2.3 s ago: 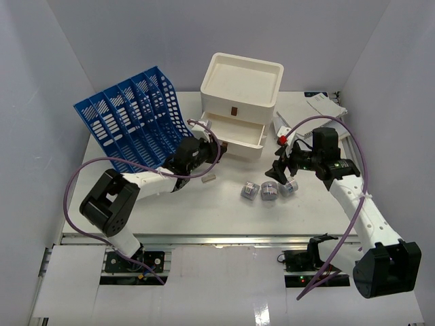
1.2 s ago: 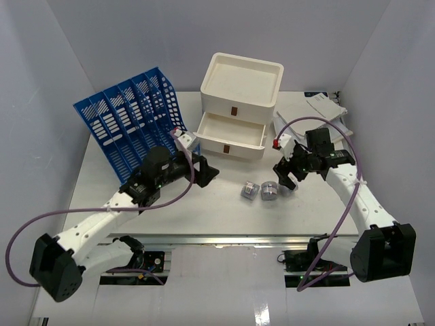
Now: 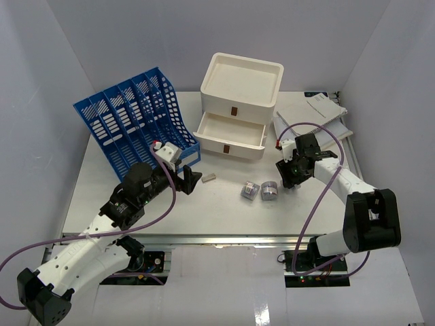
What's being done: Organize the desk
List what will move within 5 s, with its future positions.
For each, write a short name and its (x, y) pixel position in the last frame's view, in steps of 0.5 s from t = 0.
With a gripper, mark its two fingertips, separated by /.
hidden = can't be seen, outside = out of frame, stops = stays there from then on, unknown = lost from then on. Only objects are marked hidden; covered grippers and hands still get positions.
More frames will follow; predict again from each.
clear jar of paper clips: (290, 185) (278, 156) (253, 128) (250, 135) stops
clear jar of paper clips: (250, 190) (250, 190) (250, 190) (250, 190) (250, 190) (250, 190) hidden hidden hidden (229, 132) (229, 132)
robot's left gripper: (182, 161)/(201, 173) (185, 162)/(203, 175) (188, 165)/(206, 175) (198, 174)/(214, 180) (220, 184)/(237, 191) (239, 186)/(257, 196) (244, 189)/(255, 196) (236, 166)/(249, 171) (220, 116)/(233, 118) (221, 125)/(235, 128) (221, 129)/(238, 133)
robot's right gripper: (285, 185)/(295, 179) (273, 158)/(282, 150) (250, 127)/(260, 121) (245, 128)/(263, 123) (253, 151)/(267, 134) (270, 182)/(281, 165) (275, 184)/(285, 167) (275, 184)/(284, 167) (274, 186)/(284, 169) stops

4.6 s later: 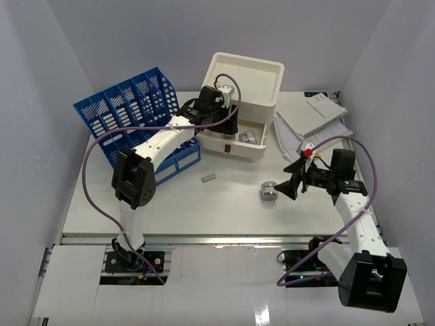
clear jar of paper clips: (269, 191) (269, 191) (269, 191) (269, 191) (266, 193) (264, 195) (261, 196) (261, 197) (254, 195) hidden hidden
robot's left gripper: (221, 128)/(237, 131) (217, 124)/(236, 129) (189, 152)/(208, 157) (195, 186)/(209, 192) (222, 198)/(231, 216) (248, 188)/(253, 210) (260, 187)/(264, 209) (262, 192)/(264, 208) (254, 194)/(258, 209) (233, 145)/(245, 154) (208, 117)/(222, 120)
robot's right gripper: (274, 186)/(284, 169) (276, 190)/(280, 170) (270, 200)/(267, 178) (270, 200)/(267, 180) (269, 197)/(267, 183) (266, 202)/(263, 187) (263, 204)/(260, 187) (264, 204)/(260, 188) (263, 199)/(262, 175) (270, 182)/(282, 162) (272, 180)/(284, 161)

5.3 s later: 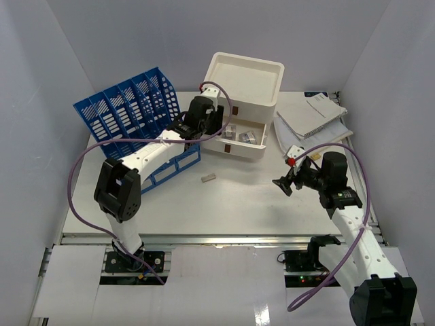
clear jar of paper clips: (248, 138) (248, 138) (248, 138) (248, 138) (248, 138) (248, 138) (250, 136) (254, 131) (254, 128) (250, 126) (249, 124)
clear jar of paper clips: (229, 132) (229, 132) (230, 132) (230, 132) (230, 132) (230, 132) (231, 130) (236, 125) (237, 121) (235, 119) (235, 116)
clear jar of paper clips: hidden hidden (213, 132) (213, 132) (213, 132) (213, 132) (214, 132) hidden hidden (221, 114) (222, 113)
white drawer cabinet: (241, 98) (241, 98) (241, 98) (241, 98) (241, 98) (241, 98) (242, 98) (247, 94) (251, 92) (253, 91) (256, 91)
white drawer with brown tab: (232, 134) (232, 134) (232, 134) (232, 134) (232, 134) (232, 134) (234, 132) (240, 127) (241, 123) (238, 122) (238, 120)
robot's left gripper: (207, 122)/(220, 125) (206, 120)/(221, 123) (212, 119)/(226, 122) (209, 162)/(213, 163) (216, 171)/(219, 171) (225, 159)/(227, 159) (230, 149)/(233, 149) (235, 144)/(240, 144) (234, 137)/(239, 137) (227, 132)/(234, 133) (220, 124)/(230, 125)
robot's right gripper: (273, 180)/(285, 160) (273, 180)/(286, 161) (274, 181)/(287, 162) (264, 174)/(272, 151) (244, 124)/(256, 101) (241, 109)/(252, 88) (243, 107)/(247, 97) (247, 103)/(250, 95) (249, 101)/(252, 93) (247, 101)/(250, 92) (244, 103)/(252, 87)

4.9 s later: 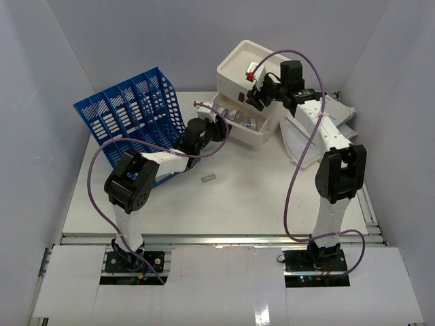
white drawer with brown tab: (238, 120) (238, 120) (238, 121) (238, 123) (238, 121) (239, 119) (243, 116) (248, 112) (252, 108) stops
robot's left gripper: (220, 124)/(230, 125) (215, 128)/(224, 130) (211, 124)/(222, 127) (214, 129)/(223, 134) (212, 128)/(221, 132) (211, 117)/(221, 121) (222, 115)/(232, 118) (228, 113)/(237, 115) (231, 108)/(240, 109) (221, 113)/(235, 117) (218, 130)/(233, 136)
robot's right gripper: (246, 101)/(253, 88) (246, 95)/(250, 87) (247, 94)/(249, 89) (245, 98)/(247, 92) (248, 97)/(250, 92) (248, 97)/(250, 91) (248, 97)/(250, 91) (248, 96)/(250, 91) (248, 96)/(250, 91) (243, 105)/(252, 88) (257, 122)/(270, 103)

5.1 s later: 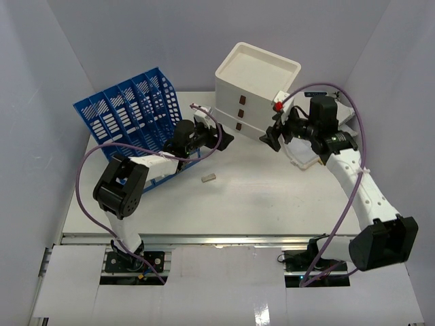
white drawer with brown tab: (247, 122) (247, 122) (247, 122) (247, 122) (248, 121) (249, 120) (249, 120) (248, 122) (238, 131) stops
robot's left gripper: (219, 131)/(234, 137) (224, 131)/(237, 136) (230, 120)/(242, 124) (232, 119)/(242, 123) (237, 130)/(247, 136) (235, 122)/(246, 126) (240, 127)/(241, 127) (238, 129)/(239, 129) (229, 142)/(230, 143) (225, 140)/(240, 148) (214, 136)/(231, 149)
robot's right gripper: (260, 138)/(272, 119) (270, 174)/(279, 156) (268, 179)/(276, 161) (268, 180)/(275, 161) (268, 180)/(275, 161) (268, 180)/(275, 162) (268, 180)/(275, 162) (268, 180)/(275, 162) (270, 178)/(278, 161) (275, 177)/(286, 161) (297, 165)/(319, 160)

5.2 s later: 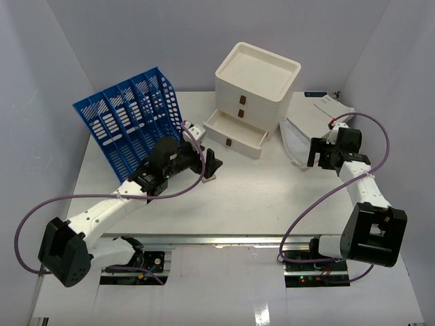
small yellow eraser: hidden (322, 160) (322, 160) (322, 160) hidden hidden hidden (255, 138) (255, 134) stops
robot's left gripper: (205, 148)/(222, 162) (193, 148)/(211, 163) (192, 150)/(210, 164) (191, 149)/(209, 163) (191, 149)/(209, 163) (197, 153)/(215, 166) (197, 179)/(214, 184) (197, 187)/(215, 191) (200, 185)/(219, 184) (204, 177)/(221, 188) (207, 171)/(217, 183)
robot's right gripper: (309, 161)/(332, 164) (313, 164)/(334, 160) (317, 161)/(333, 154) (318, 162)/(328, 157) (317, 167)/(323, 164) (275, 168)/(279, 162) (246, 133)/(251, 128) (241, 135)/(258, 126) (262, 154)/(274, 140) (266, 168)/(273, 151) (268, 168)/(275, 152)

